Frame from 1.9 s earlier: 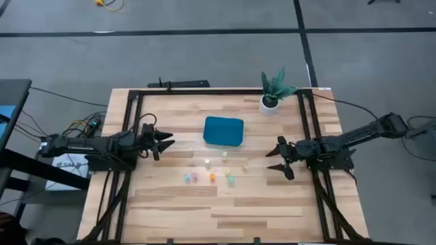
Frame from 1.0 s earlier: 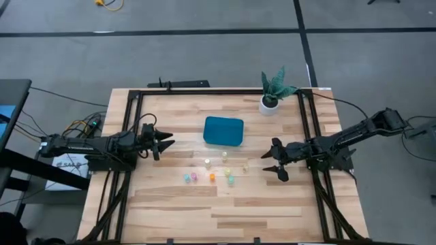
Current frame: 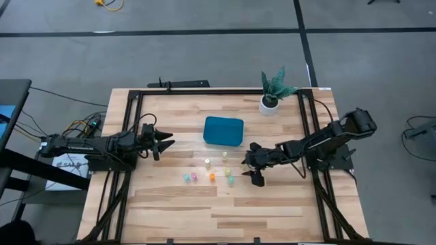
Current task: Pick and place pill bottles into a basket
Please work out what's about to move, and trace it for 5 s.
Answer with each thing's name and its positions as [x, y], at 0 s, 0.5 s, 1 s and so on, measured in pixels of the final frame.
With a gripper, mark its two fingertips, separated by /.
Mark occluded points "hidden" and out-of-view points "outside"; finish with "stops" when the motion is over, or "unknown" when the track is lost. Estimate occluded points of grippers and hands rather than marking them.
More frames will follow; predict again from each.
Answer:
small yellowish pill bottle: [245, 168] [245, 168] [241, 162] [233, 144] [235, 130] [235, 126] stops
robot's right gripper: [242, 174]/[241, 164] [243, 172]/[243, 166] [241, 169]/[240, 164] [229, 142]/[229, 138] [233, 128]/[233, 124] [232, 129]/[232, 125] [233, 125]/[235, 120] [232, 124]/[234, 117] [227, 144]/[227, 136] [226, 163]/[224, 154] [223, 157]/[222, 149]

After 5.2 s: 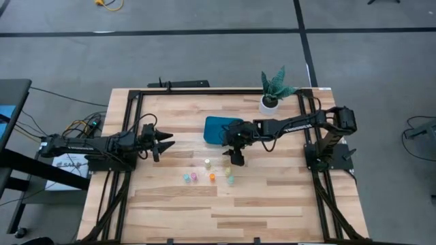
white-capped pill bottle: [224, 157] [224, 157] [224, 157] [221, 152] [214, 139] [215, 123] [215, 121] [214, 123] [213, 125] [214, 125] [214, 135]
robot's right gripper: [223, 154]/[222, 147] [223, 156]/[223, 149] [224, 160]/[223, 153] [223, 159]/[223, 154] [213, 142]/[213, 138] [215, 117]/[215, 113] [215, 122]/[216, 119] [212, 127]/[213, 123] stops

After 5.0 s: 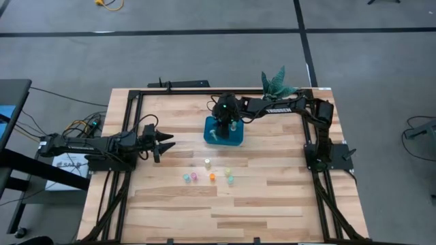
white-capped pill bottle: [207, 164] [207, 164] [207, 164] [207, 164] [207, 164] [207, 164] [208, 163] [208, 162] [204, 157] [201, 151] hidden
robot's right gripper: [213, 125]/[214, 120] [210, 127]/[211, 122] [210, 157]/[209, 151] [207, 166]/[205, 159] [205, 167]/[204, 157] [209, 165]/[208, 156] [209, 162]/[208, 154] [208, 166]/[208, 158] [207, 165]/[206, 159] [200, 153]/[200, 149] [215, 131]/[215, 127]

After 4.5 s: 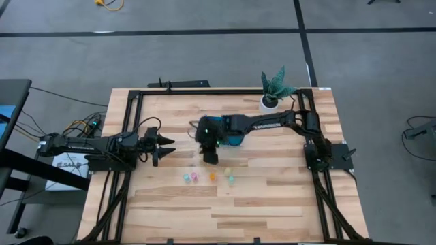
white-capped pill bottle: [201, 151] hidden hidden hidden hidden hidden hidden [208, 131] stops
robot's right gripper: [200, 153]/[200, 149] [215, 131]/[215, 127] [213, 121]/[214, 117] [208, 125]/[208, 121] [206, 122]/[207, 118] [206, 122]/[207, 118] [206, 123]/[207, 118] [207, 124]/[208, 119] [220, 149]/[220, 144] [233, 174]/[232, 169] [241, 185]/[241, 180]

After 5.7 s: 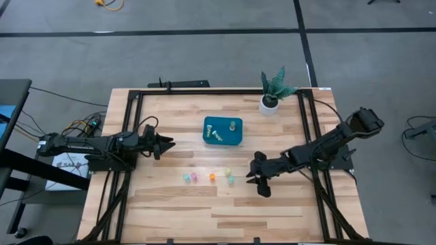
mint-capped pill bottle: [231, 181] [231, 181] [231, 181] [231, 181] [231, 181] [231, 181] [231, 171] [231, 155] [232, 138] stops
robot's right gripper: [246, 182]/[246, 177] [246, 183]/[246, 179] [240, 179]/[240, 174] [237, 183]/[236, 173] [238, 182]/[236, 170] [236, 182]/[235, 170] [229, 186]/[228, 175] [229, 181]/[228, 177] [229, 140]/[230, 136] [231, 135]/[232, 131] [229, 135]/[231, 131]

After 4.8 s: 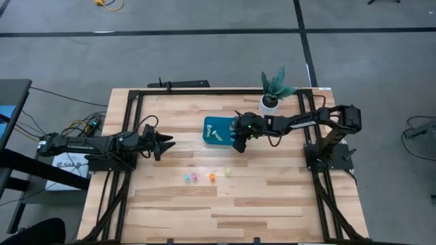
robot's right gripper: [230, 136]/[232, 132] [229, 136]/[231, 132] [231, 136]/[232, 132] [230, 137]/[232, 132] [228, 136]/[231, 126] [232, 149]/[232, 139] [231, 175]/[230, 166] [229, 178]/[228, 169] [228, 172]/[228, 163] [228, 172]/[227, 163] [229, 176]/[229, 167]

